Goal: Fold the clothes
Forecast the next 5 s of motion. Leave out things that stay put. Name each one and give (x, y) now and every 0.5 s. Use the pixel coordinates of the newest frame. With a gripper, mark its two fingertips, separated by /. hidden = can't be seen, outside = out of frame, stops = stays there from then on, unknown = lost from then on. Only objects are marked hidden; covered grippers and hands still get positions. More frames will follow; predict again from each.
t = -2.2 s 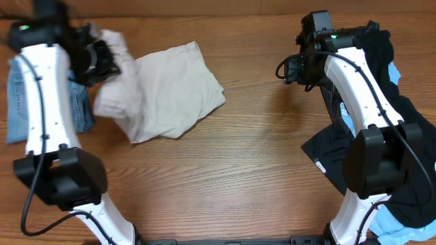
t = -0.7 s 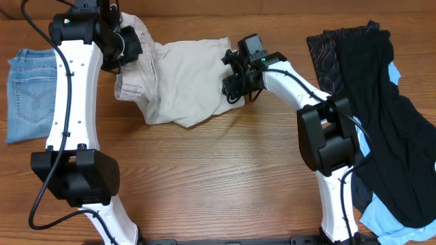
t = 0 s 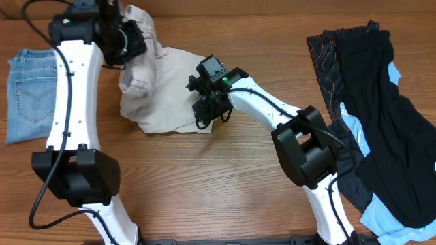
beige shorts: (162, 85) (167, 91) (168, 89) (168, 89) (167, 90) (170, 90) (174, 89) (183, 93) (191, 98) (191, 104) (189, 108)
robot's left gripper: (141, 51)/(147, 48) (160, 66)/(168, 63) (143, 74)/(153, 71) (139, 78)/(150, 74) (136, 93)/(149, 89) (140, 123)/(151, 120) (147, 126)/(156, 123) (148, 122)/(158, 118) (148, 121)/(158, 118) (148, 121)/(161, 116) (145, 92)/(160, 85)
robot's right gripper: (198, 121)/(208, 114) (198, 121)/(208, 114) (203, 99)/(217, 92) (184, 103)/(198, 98) (180, 103)/(189, 101) (182, 99)/(183, 99) (191, 95)/(191, 95) (195, 112)/(195, 112) (210, 125)/(210, 125) (202, 136)/(203, 136) (207, 143)/(207, 143)

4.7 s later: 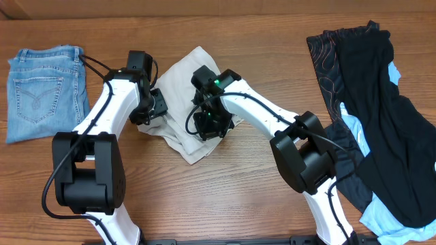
beige shorts: (191, 106) (187, 109) (187, 112) (187, 113) (188, 114) (193, 114) (186, 115) (175, 117) (178, 116) (169, 105) (112, 87)
robot's left gripper: (148, 119)/(161, 114) (145, 85)/(161, 77) (150, 112)/(166, 106) (134, 104)/(152, 94) (120, 111)/(148, 94) (156, 143)/(180, 130) (145, 124)/(168, 111) (115, 129)/(140, 110) (131, 118)/(152, 101) (163, 107)/(164, 106) (89, 67)/(89, 66)
robot's right gripper: (206, 141)/(206, 140) (207, 143)/(207, 143) (208, 145)/(208, 145) (210, 146)/(213, 145) (219, 85)/(231, 81) (233, 93)/(241, 91) (223, 126)/(230, 124) (219, 129)/(225, 126) (219, 129)/(225, 127) (223, 129)/(228, 128) (257, 84)/(263, 84)

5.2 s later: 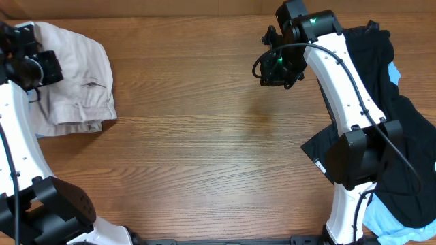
beige shorts: (67, 80) (52, 86) (48, 97) stops
robot's left gripper: (55, 68)/(55, 68) (20, 75)/(20, 75) outside/(12, 88) outside/(21, 60) (128, 51)/(164, 51) (120, 100)/(158, 98) (106, 141)/(149, 141) (108, 169)/(150, 169) stops
robot's right gripper: (262, 85)/(267, 85) (262, 85)/(267, 85) (262, 86)/(267, 85) (258, 84)/(270, 83) (249, 66)/(278, 64) (278, 73)/(312, 75) (307, 117)/(346, 117) (310, 163)/(347, 163) (311, 165)/(349, 165) (312, 154)/(348, 152) (306, 140)/(343, 133)

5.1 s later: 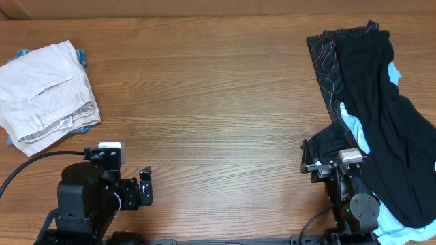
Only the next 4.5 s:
robot's left gripper: (108, 169)/(150, 169) (108, 169)/(150, 169) (108, 169)/(150, 169) (121, 162)/(158, 162) (114, 143)/(151, 140) (121, 142)/(158, 145) stops

